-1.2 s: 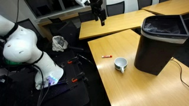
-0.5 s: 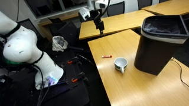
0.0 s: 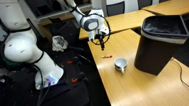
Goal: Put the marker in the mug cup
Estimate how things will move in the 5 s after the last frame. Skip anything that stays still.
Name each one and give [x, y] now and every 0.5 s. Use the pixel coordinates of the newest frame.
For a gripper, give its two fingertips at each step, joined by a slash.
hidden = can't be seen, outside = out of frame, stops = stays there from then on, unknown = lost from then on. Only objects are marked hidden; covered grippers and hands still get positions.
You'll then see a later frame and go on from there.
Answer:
red and white marker: [107, 57] [107, 57] [107, 57] [107, 57] [109, 55] [115, 51] [120, 49] [121, 49] [121, 53] [123, 57] [122, 63]
gripper: [103, 50]/[101, 45] [106, 55]/[104, 50] [108, 56]/[107, 51] [108, 57]/[107, 54] [108, 57]/[108, 56] [116, 51]/[116, 50] [122, 47]/[122, 46] [122, 49]/[123, 49] [121, 54]/[122, 53] [123, 57]/[124, 57] [122, 56]/[124, 54]

